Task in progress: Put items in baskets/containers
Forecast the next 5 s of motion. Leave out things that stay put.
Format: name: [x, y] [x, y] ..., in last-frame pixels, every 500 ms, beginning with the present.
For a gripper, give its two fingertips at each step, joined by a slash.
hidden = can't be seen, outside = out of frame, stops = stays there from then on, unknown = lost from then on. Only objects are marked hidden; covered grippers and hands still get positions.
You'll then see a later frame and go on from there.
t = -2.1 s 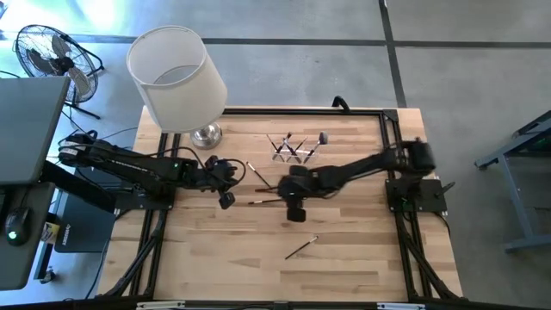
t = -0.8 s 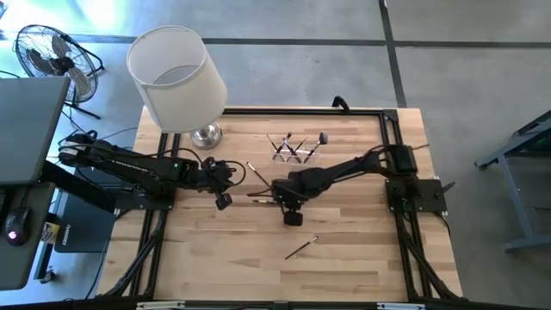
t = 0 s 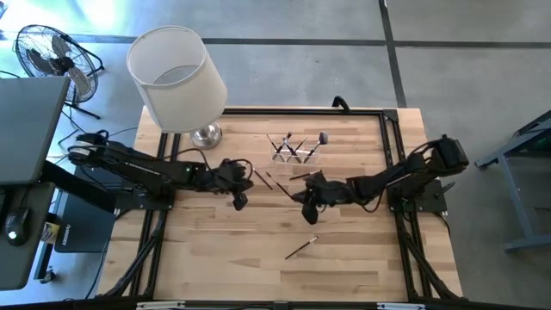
thin black makeup brush: [280, 186] [278, 178] [279, 179] [276, 193] [281, 205] [284, 213] [284, 216] [284, 216] [284, 216] [283, 213] [284, 209]
robot's left gripper: [253, 183]/[254, 185] [269, 171]/[273, 181] [271, 159]/[274, 168] [272, 161]/[274, 170] [273, 168]/[275, 179] [274, 179]/[278, 191] [289, 197]/[289, 211] [299, 206]/[298, 220] [291, 214]/[290, 222] [287, 215]/[287, 215] [296, 204]/[296, 204]
robot's right gripper: [292, 199]/[292, 199] [284, 188]/[284, 188] [285, 182]/[285, 182] [276, 187]/[276, 187] [277, 190]/[277, 190] [311, 194]/[311, 194] [329, 202]/[329, 202] [339, 214]/[339, 214] [343, 221]/[343, 221] stops

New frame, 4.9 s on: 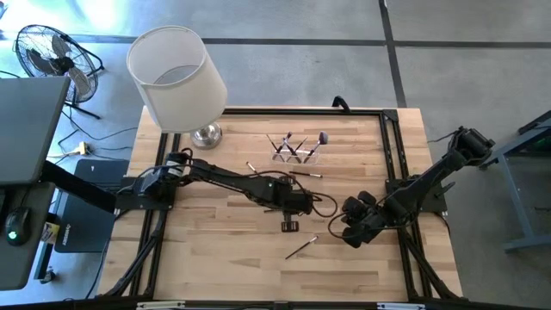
thin black makeup brush: [284, 209] [284, 209] [284, 208] [284, 208] [284, 208] [288, 206] [297, 202] [295, 193] [307, 162] [319, 131] [325, 131]
robot's left gripper: [298, 205]/[298, 205] [295, 209]/[295, 209] [306, 207]/[305, 213] [307, 199]/[307, 206] [301, 203]/[301, 210] [301, 206]/[301, 207] [318, 197]/[318, 197] [311, 181]/[311, 181] [297, 139]/[297, 139] [320, 121]/[320, 121] [331, 123]/[331, 123]
robot's right gripper: [342, 221]/[342, 221] [344, 224]/[344, 224] [343, 224]/[343, 224] [343, 222]/[343, 222] [344, 222]/[344, 222] [343, 222]/[343, 222] [344, 223]/[344, 223] [345, 223]/[345, 223] [343, 215]/[343, 215] [342, 208]/[342, 208] [345, 206]/[345, 206]

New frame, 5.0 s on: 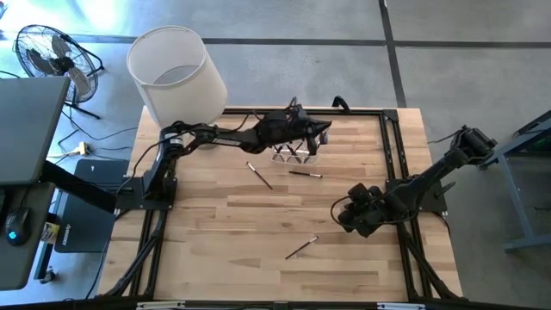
thin black makeup brush: [325, 131] [321, 144] [318, 146] [315, 149] stops
robot's left gripper: [331, 123]/[331, 123] [328, 130]/[328, 130] [328, 130]/[329, 133] [326, 119]/[329, 126] [305, 147]/[309, 154] [265, 206]/[266, 207] [240, 231]/[240, 231] [237, 228]/[237, 228] [242, 231]/[242, 231] [245, 228]/[245, 228] [245, 227]/[245, 227]
robot's right gripper: [345, 206]/[345, 206] [345, 205]/[345, 205] [344, 206]/[344, 206] [344, 206]/[344, 206] [344, 208]/[344, 208] [340, 208]/[340, 208] [319, 216]/[319, 216] [324, 227]/[324, 227] [323, 239]/[323, 239] [326, 240]/[325, 235] [319, 242]/[316, 234]

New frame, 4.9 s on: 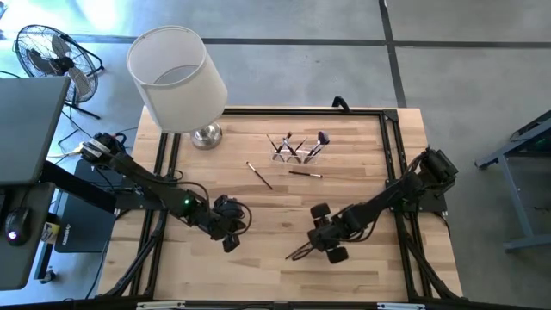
black makeup brush with silver ferrule: [301, 248] [300, 247] [299, 242] [297, 237] [294, 233] [292, 231] [292, 231] [286, 223] [278, 208] [284, 196] [288, 193]
robot's left gripper: [245, 227]/[245, 227] [246, 226]/[246, 226] [256, 222]/[257, 224] [270, 223]/[272, 233] [284, 223]/[285, 233] [284, 226]/[285, 236] [283, 234]/[283, 235] [278, 228]/[278, 228] [278, 219]/[278, 219] [285, 205]/[285, 205] [290, 208]/[290, 209]
robot's right gripper: [319, 242]/[316, 234] [320, 241]/[319, 239] [317, 235]/[317, 235] [314, 232]/[314, 232] [313, 232]/[313, 232] [308, 230]/[308, 230] [308, 230]/[308, 230] [318, 230]/[318, 223] [326, 230]/[328, 227] [295, 201]/[296, 196] [278, 200]/[280, 192]

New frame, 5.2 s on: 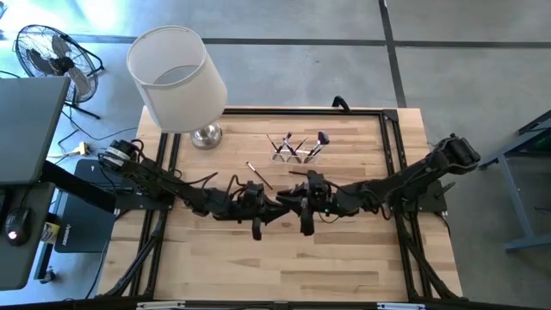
black makeup brush with silver ferrule: [288, 195] [287, 195] [307, 178] [307, 147] [297, 143] [285, 147] [276, 150] stops
robot's left gripper: [290, 208]/[290, 209] [290, 210]/[290, 214] [271, 197]/[274, 204] [258, 172]/[262, 178] [260, 162]/[264, 167] [260, 163]/[264, 167] [260, 162]/[264, 167] [259, 162]/[264, 167] [252, 169]/[254, 176] [246, 173]/[251, 178] [246, 162]/[252, 164]
robot's right gripper: [278, 198]/[279, 194] [278, 199]/[278, 198] [305, 185]/[305, 184] [302, 140]/[302, 139] [286, 135]/[286, 135] [274, 136]/[274, 136] [273, 142]/[274, 139] [298, 136]/[300, 132] [313, 146]/[314, 145] [318, 154]/[318, 154] [314, 154]/[314, 154]

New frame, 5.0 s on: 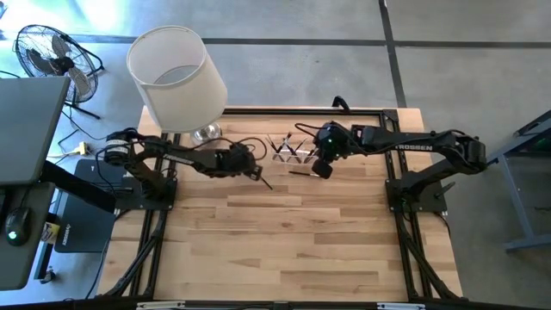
long black makeup brush: [259, 176] [261, 181] [264, 185] [266, 190] [266, 190] [265, 190] [266, 194] [266, 202] [267, 205] [275, 209] [281, 204]
robot's left gripper: [246, 162]/[252, 164] [244, 163]/[250, 165] [250, 182]/[255, 185] [244, 185]/[248, 190] [246, 189]/[247, 193] [248, 192]/[249, 197] [246, 197]/[246, 197] [245, 210]/[245, 210] [249, 211]/[249, 211] [261, 210]/[261, 210] [268, 211]/[268, 211]
robot's right gripper: [314, 154]/[314, 154] [313, 154]/[313, 154] [309, 152]/[309, 152] [306, 153]/[306, 153] [305, 157]/[305, 157] [305, 157]/[305, 157] [303, 165]/[303, 165] [306, 196]/[306, 196] [294, 224]/[295, 221] [288, 227]/[289, 216] [290, 210]/[289, 199]

